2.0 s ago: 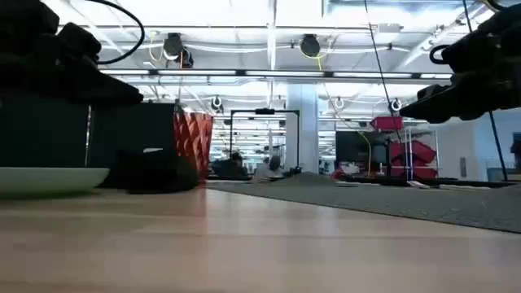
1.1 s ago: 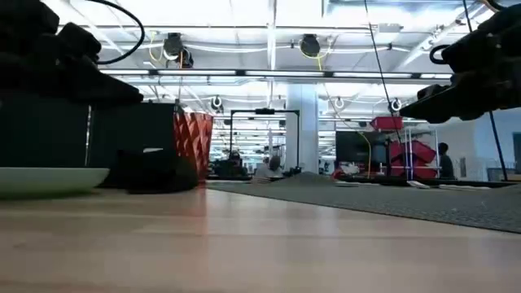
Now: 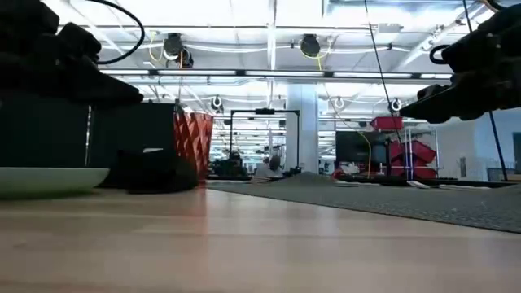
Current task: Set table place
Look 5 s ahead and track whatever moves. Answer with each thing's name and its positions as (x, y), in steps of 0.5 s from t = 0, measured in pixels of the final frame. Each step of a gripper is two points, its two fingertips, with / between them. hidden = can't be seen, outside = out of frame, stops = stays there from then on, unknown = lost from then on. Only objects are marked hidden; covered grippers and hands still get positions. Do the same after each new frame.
gray woven placemat: (399, 199) (399, 199) (399, 199) (399, 199) (399, 199) (399, 199) (399, 199) (398, 199) (396, 200) (378, 205) (355, 212)
left gripper: (143, 98)/(138, 91) (144, 96)/(141, 91) (144, 41)/(140, 27) (151, 0)/(147, 0) (221, 23)/(225, 13) (260, 84)/(263, 75) (256, 158)/(260, 153) (247, 181)/(250, 178) (240, 193)/(243, 191) (214, 200)/(221, 198) (181, 207)/(189, 203)
right gripper: (399, 113)/(401, 108) (399, 113)/(401, 108) (391, 75)/(399, 62) (403, 11)/(409, 0) (370, 12)/(367, 2) (333, 40)/(328, 30) (331, 44)/(326, 35) (334, 36)/(329, 27) (333, 30)/(329, 21) (357, 44)/(352, 33) (424, 98)/(418, 85)

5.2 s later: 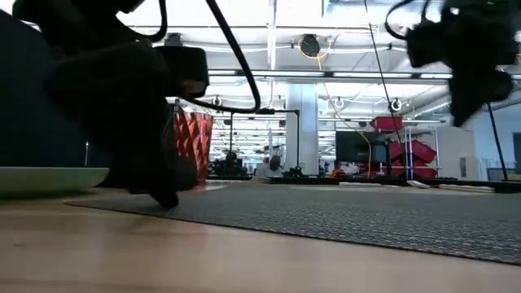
gray woven placemat: (347, 214) (341, 216) (313, 224) (288, 233) (265, 241) (260, 243) stops
left gripper: (168, 208)/(177, 204) (157, 211)/(168, 204) (115, 214)/(127, 209) outside outside outside (114, 46)/(121, 39) outside outside outside outside
right gripper: (457, 127)/(452, 114) (519, 167)/(519, 157) outside outside (462, 205)/(447, 201) (434, 172)/(422, 168) (367, 110)/(363, 105) (324, 96)/(319, 93) (313, 115)/(308, 112) (310, 115)/(305, 112) (303, 112)/(298, 108)

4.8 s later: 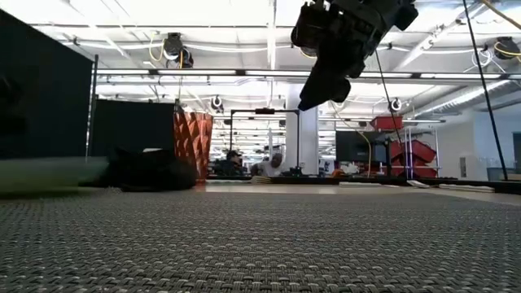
pale green plate: (46, 174) (43, 181) (43, 181) (43, 166) (44, 151) (50, 150) (64, 168) (88, 113) (158, 81) (255, 98) (329, 107)
left gripper: outside outside outside outside outside outside (0, 177)/(5, 157) (32, 120)/(37, 102) (94, 87)/(102, 71) (161, 98)/(174, 80) (217, 104)/(235, 86)
right gripper: (303, 111)/(298, 107) (302, 113)/(297, 110) (301, 115)/(296, 112) (304, 116)/(299, 113) (307, 118)/(303, 114) (308, 116)/(303, 112) (305, 108)/(301, 105) (327, 63)/(323, 60) (357, 33)/(354, 29) (382, 28)/(378, 26) (401, 25)/(398, 23)

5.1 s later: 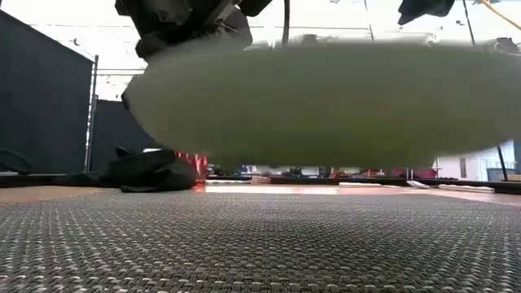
pale green plate: (326, 104) (310, 141) (302, 203) (293, 208) (282, 203) stops
left gripper: (218, 102)/(238, 84) (208, 137)/(227, 118) (198, 192)/(217, 177) (194, 176)/(212, 163) (178, 77)/(190, 72) (120, 72)/(132, 71) (96, 104)/(109, 98) (98, 115)/(108, 109) (98, 115)/(108, 109) (99, 115)/(109, 109) (113, 128)/(124, 122)
right gripper: (401, 25)/(398, 23) (401, 25)/(398, 23) (401, 25)/(398, 23) (401, 25)/(398, 22) (392, 25)/(389, 22) (338, 40)/(334, 34) (223, 80)/(215, 66) (176, 141)/(168, 125) (163, 164)/(157, 153) (191, 172)/(186, 167) (220, 146)/(216, 141)

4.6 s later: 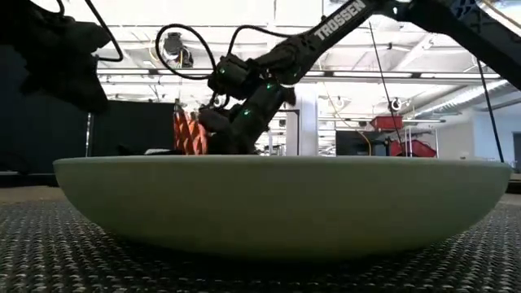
black cloth napkin: (151, 173) (153, 172) (155, 172) (156, 172) (156, 172) (156, 172) (156, 172) (156, 172) (156, 172) (157, 168) (166, 143)
left gripper: (99, 115)/(109, 109) (116, 131)/(127, 125) (133, 147)/(145, 141) (150, 163)/(164, 156) (165, 125)/(176, 119) (180, 87)/(189, 82) (161, 91)/(169, 87) (155, 136)/(171, 130) (159, 167)/(174, 162) (169, 166)/(175, 163) (182, 95)/(189, 92)
right gripper: (196, 173)/(192, 169) (226, 139)/(222, 134) (256, 106)/(252, 98) (287, 72)/(282, 63) (291, 76)/(287, 68) (295, 81)/(291, 74) (296, 83)/(292, 76) stops

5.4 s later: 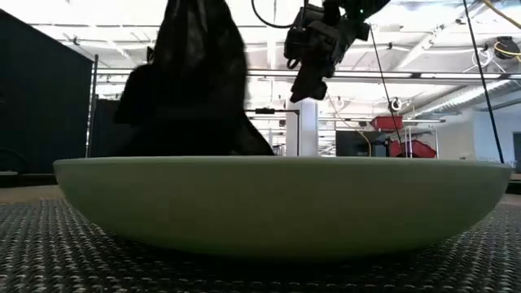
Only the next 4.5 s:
black cloth napkin: (191, 104) (181, 100) (176, 101) (173, 101) (173, 101) (171, 101) (169, 102) (185, 97) (247, 94) (256, 94)
left gripper: (192, 0)/(199, 0) (177, 0)/(184, 0) (174, 0)/(182, 0) (173, 0)/(181, 0) (174, 0)/(181, 0) (170, 1)/(177, 0) (164, 2)/(171, 0) (160, 0)/(167, 0) outside outside
right gripper: (291, 102)/(291, 90) (248, 72)/(249, 58) (222, 65)/(221, 51) (209, 79)/(206, 68) (205, 81)/(202, 70) (190, 87)/(187, 79) (174, 92)/(172, 87) (230, 96)/(227, 91) (302, 32)/(299, 28) (319, 21)/(316, 18)

